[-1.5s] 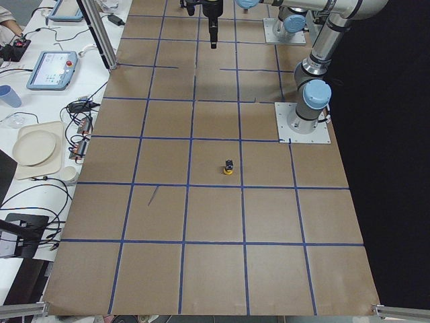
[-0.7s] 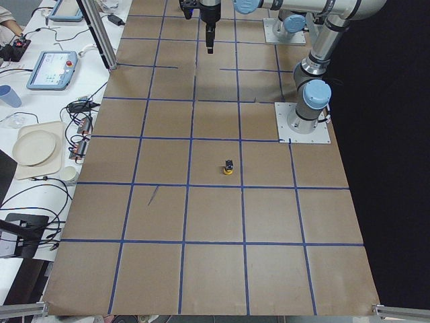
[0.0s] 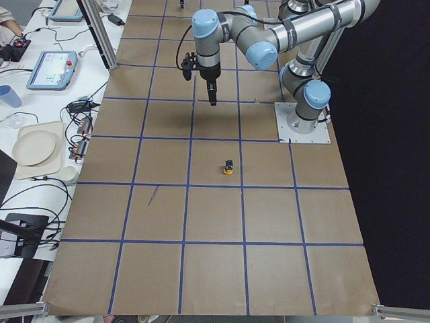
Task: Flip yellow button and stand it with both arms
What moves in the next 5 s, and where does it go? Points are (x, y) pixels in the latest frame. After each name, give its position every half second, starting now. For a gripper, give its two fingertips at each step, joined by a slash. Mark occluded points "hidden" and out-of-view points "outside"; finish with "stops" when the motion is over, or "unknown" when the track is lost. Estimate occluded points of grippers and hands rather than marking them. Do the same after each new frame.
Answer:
yellow and black push button: (228, 168) (228, 168) (228, 168) (228, 168) (228, 168) (228, 168) (228, 168) (227, 166) (222, 147) hidden hidden
robot's left gripper: (216, 109)/(214, 93) (227, 141)/(224, 123) (222, 171)/(222, 153) (223, 174)/(225, 156) (228, 175)/(228, 158) (231, 174)/(230, 159) (231, 172)/(231, 161) (228, 168)/(228, 161) (218, 130)/(219, 121) (211, 75)/(213, 66) (216, 19)/(218, 9)

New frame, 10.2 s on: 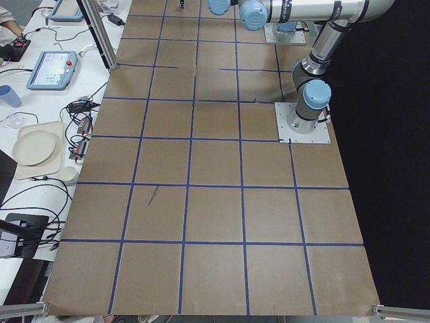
robot's left gripper: outside outside outside outside (212, 27)/(209, 8) (211, 41)/(208, 27) (207, 45)/(207, 30) (205, 46)/(207, 32) (207, 41)/(209, 27) (203, 41)/(203, 28) (189, 42)/(190, 29)
robot's right gripper: outside outside outside outside outside outside outside outside (214, 1)/(208, 0) (216, 0)/outside outside

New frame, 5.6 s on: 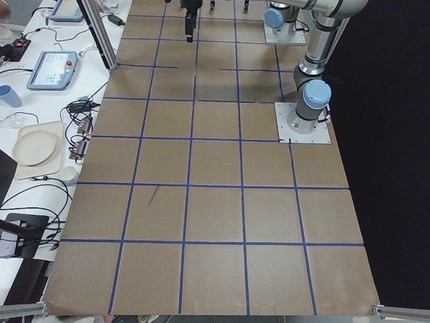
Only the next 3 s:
robot's left gripper: (190, 44)/(192, 31) (182, 48)/(185, 35) (185, 50)/(187, 38) (193, 47)/(195, 33) (200, 46)/(202, 33) stops

